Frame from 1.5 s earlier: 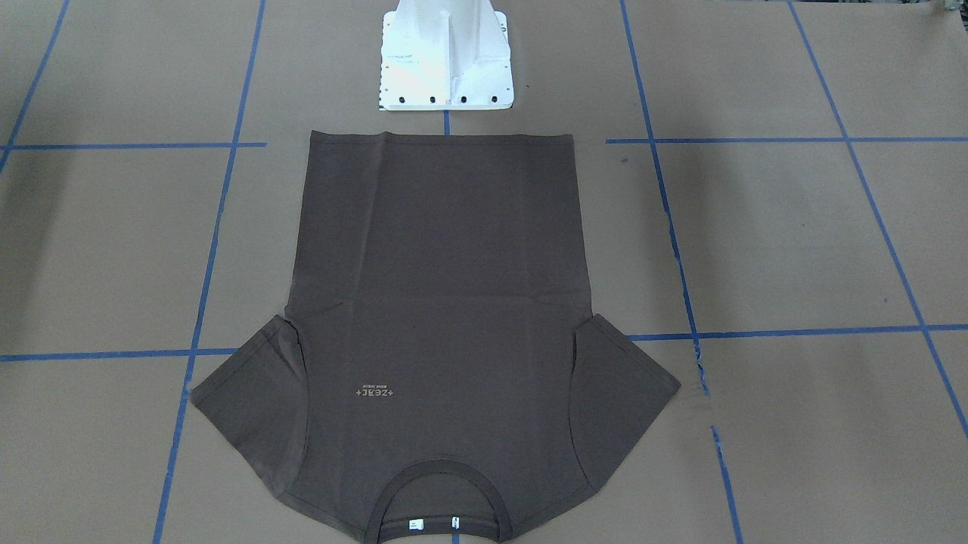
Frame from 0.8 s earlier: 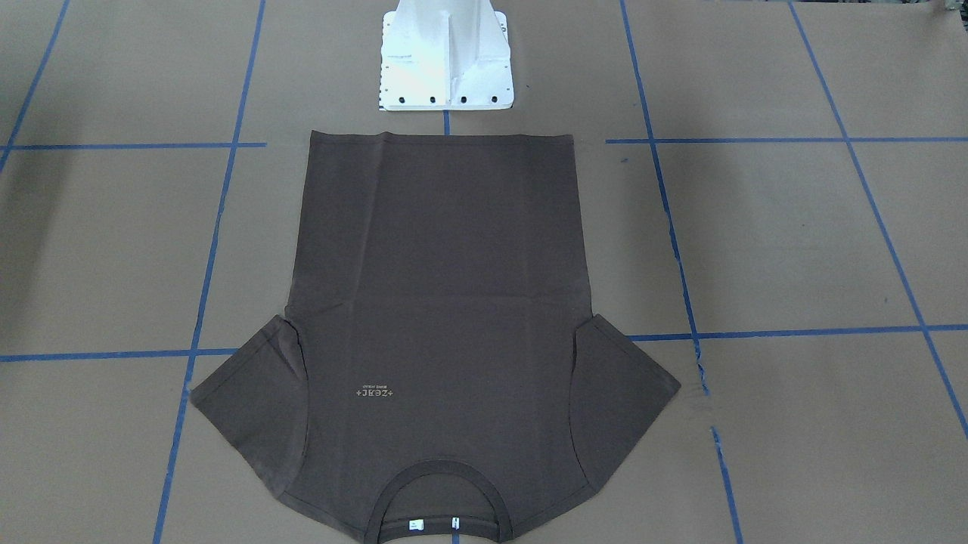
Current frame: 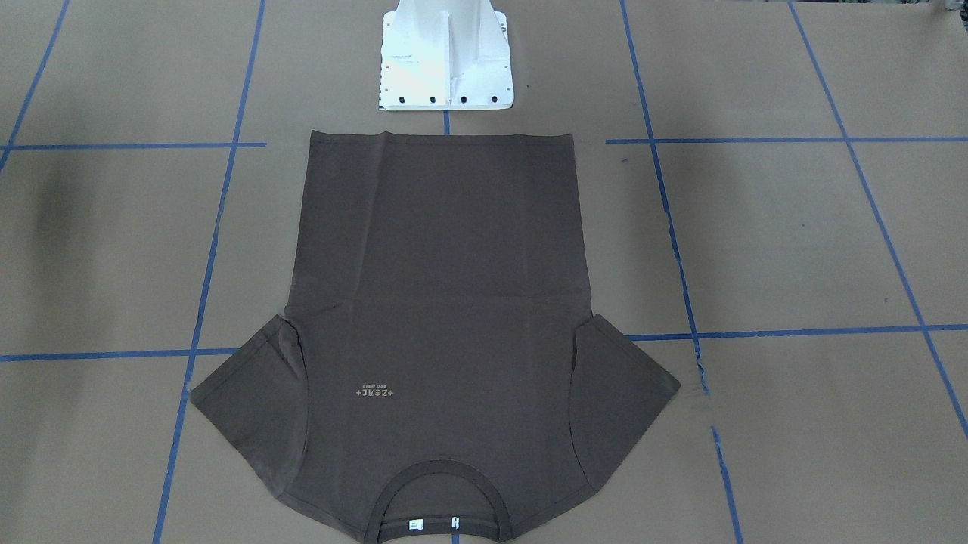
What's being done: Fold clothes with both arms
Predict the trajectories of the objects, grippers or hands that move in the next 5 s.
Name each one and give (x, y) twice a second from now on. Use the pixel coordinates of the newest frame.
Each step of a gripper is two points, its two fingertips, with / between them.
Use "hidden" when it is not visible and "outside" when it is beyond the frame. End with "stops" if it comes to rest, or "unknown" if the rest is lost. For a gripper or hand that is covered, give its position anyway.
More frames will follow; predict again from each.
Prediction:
robot's left gripper: outside outside outside outside outside outside outside outside outside/(951, 182) (858, 251)/(804, 238) (739, 349)/(685, 352)
robot's right gripper: outside (142, 353)/(90, 345) (212, 392)/(173, 381) (217, 400)/(182, 389) (219, 404)/(186, 394) (213, 402)/(195, 396) (222, 399)/(214, 397) (264, 396)/(263, 396) (334, 407)/(332, 406) (366, 393)/(326, 384) (309, 332)/(257, 324)

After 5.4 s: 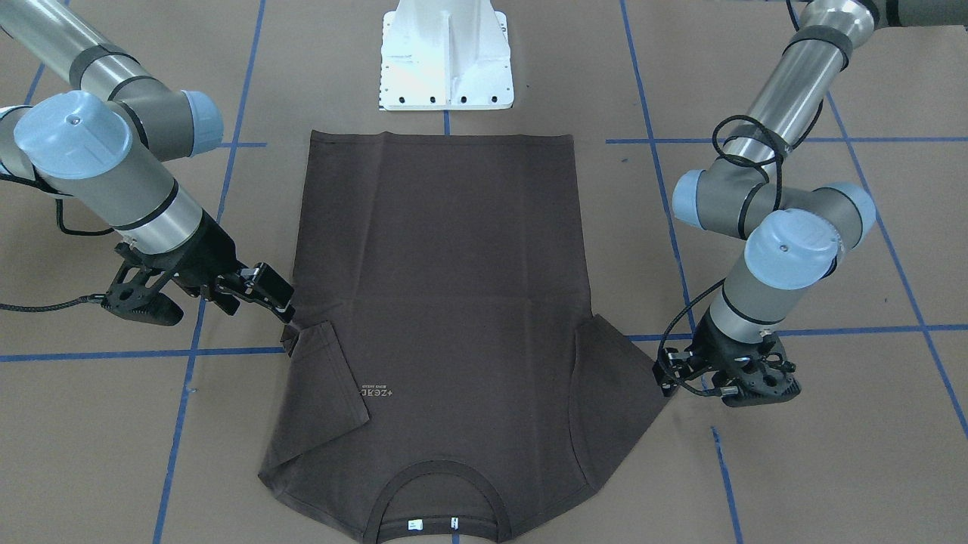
robot's left gripper: (716, 386)/(665, 391) (696, 388)/(653, 392) (689, 387)/(654, 390) (684, 384)/(653, 387) (661, 388)/(654, 389) (606, 385)/(605, 385) (549, 380)/(548, 380) (537, 392)/(531, 392) (544, 325)/(503, 323) (556, 274)/(515, 270) (558, 272)/(515, 268)
robot's right gripper: (289, 318)/(239, 311) (286, 317)/(236, 310) (286, 317)/(235, 310) (286, 317)/(235, 310) (287, 317)/(236, 310) (289, 316)/(238, 309) (288, 317)/(237, 310) (293, 314)/(243, 306) (342, 232)/(299, 226) (350, 161)/(311, 151) (340, 144)/(307, 128)

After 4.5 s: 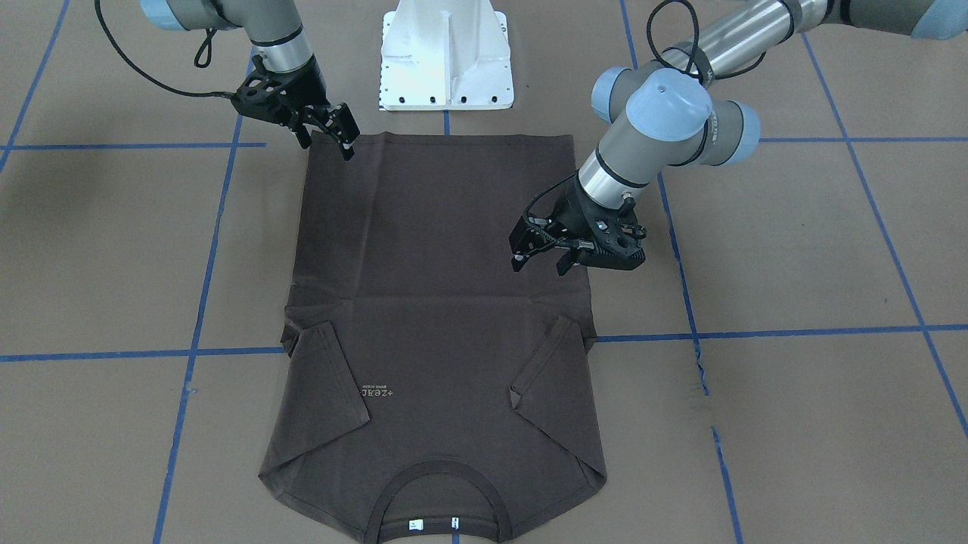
robot's left gripper: (556, 274)/(515, 269) (558, 272)/(515, 268) (559, 273)/(516, 269) (560, 273)/(517, 270) (561, 270)/(518, 266) (558, 251)/(517, 249) (552, 195)/(516, 195) (551, 190)/(515, 191) (550, 190)/(515, 190) (550, 189)/(515, 189) (564, 170)/(530, 173)
robot's right gripper: (349, 159)/(310, 149) (341, 144)/(307, 128) (335, 146)/(309, 132) (319, 145)/(316, 143) (316, 141)/(316, 141) (315, 133)/(315, 133) (310, 132)/(308, 131) (324, 140)/(299, 126) (327, 141)/(303, 128) (318, 137)/(315, 136) (321, 130)/(321, 130)

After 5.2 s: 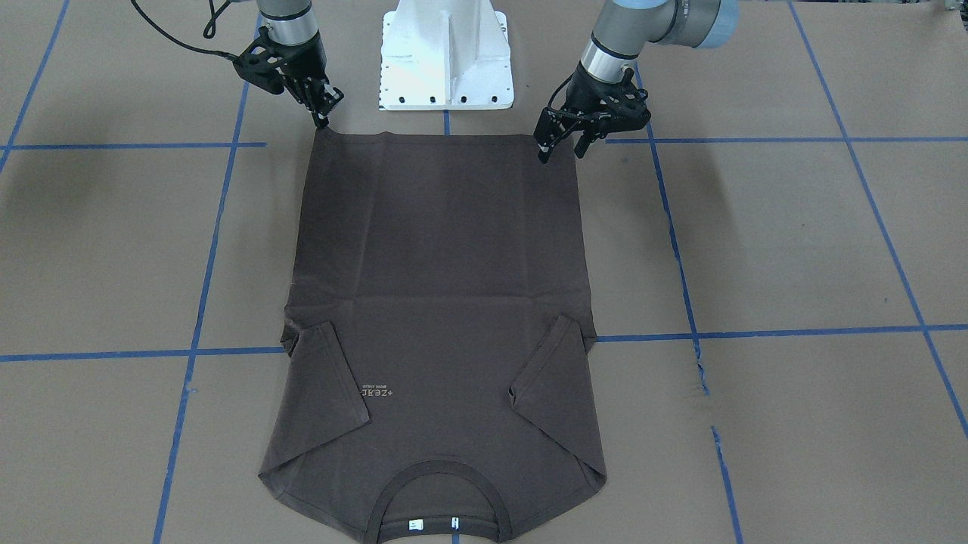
dark brown T-shirt: (439, 338) (439, 338) (439, 338) (439, 338) (439, 338) (439, 338) (439, 338) (439, 337) (439, 324) (440, 308) (440, 299)
robot's left gripper: (575, 158)/(542, 163) (582, 144)/(551, 152) (577, 145)/(555, 151) (573, 146)/(557, 151) (567, 148)/(566, 148) (580, 143)/(559, 150) (577, 142)/(558, 148) (564, 143)/(564, 143) (562, 115)/(562, 115) (561, 72)/(561, 72) (564, 148)/(564, 148)
robot's right gripper: (323, 127)/(323, 127) (324, 127)/(323, 126) (324, 127)/(323, 127) (323, 129)/(322, 128) (322, 129)/(322, 128) (321, 129)/(321, 129) (319, 130)/(319, 129) (318, 130)/(317, 130) (315, 110)/(314, 110) (298, 81)/(297, 80) (292, 142)/(291, 142)

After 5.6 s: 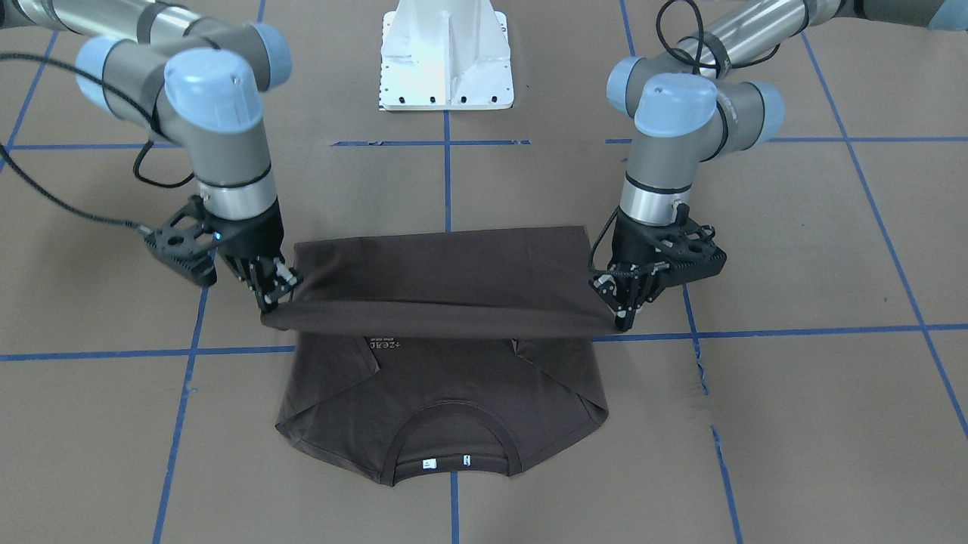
dark brown T-shirt: (443, 349) (447, 356) (451, 363) (452, 364) (452, 364) (452, 364) (452, 364) (438, 335) (418, 292) (400, 254) (390, 233)
robot's left gripper: (622, 325)/(621, 326) (625, 381)/(625, 381) (634, 407)/(626, 410) (640, 401)/(620, 408) (651, 388)/(631, 394) (654, 387)/(634, 393) (660, 381)/(640, 387) (660, 378)/(640, 384) (655, 374)/(635, 379) (651, 367)/(630, 372) (626, 335)/(605, 337)
robot's right gripper: (271, 305)/(270, 304) (279, 388)/(278, 388) (283, 421)/(279, 419) (304, 354)/(284, 342) (331, 274)/(308, 257) (327, 269)/(305, 252) (320, 275)/(302, 260) (315, 270)/(314, 269) (328, 218)/(327, 217) (325, 94)/(324, 94) (336, 67)/(320, 60)

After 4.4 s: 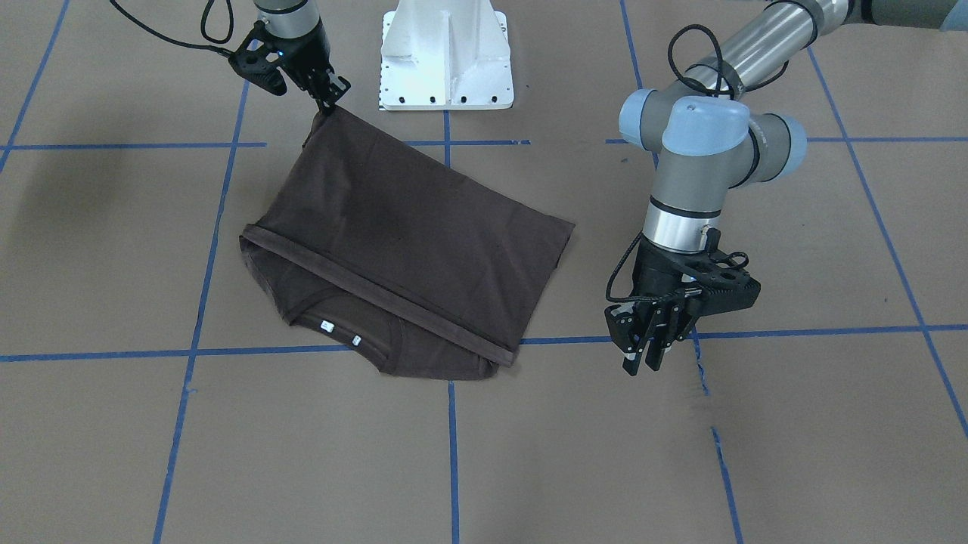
dark brown T-shirt: (402, 258) (393, 238) (383, 217) (378, 207) (378, 207) (378, 207) (378, 207) (378, 207) (378, 207) (393, 233) (413, 266)
robot's left gripper: (651, 369)/(630, 373) (640, 351)/(620, 354) (573, 254)/(552, 255) (553, 211)/(532, 213) (545, 200)/(524, 203) (549, 198)/(528, 202) (550, 198)/(529, 201) (545, 193)/(527, 197) (538, 190)/(528, 191) (542, 203)/(541, 203) (557, 316)/(556, 316)
robot's right gripper: (329, 112)/(328, 111) (326, 65)/(319, 62) (368, 83)/(329, 69) (370, 108)/(327, 93) (366, 117)/(322, 103) (366, 118)/(323, 104) (367, 118)/(323, 104) (367, 118)/(323, 104) (368, 119)/(324, 105) stops

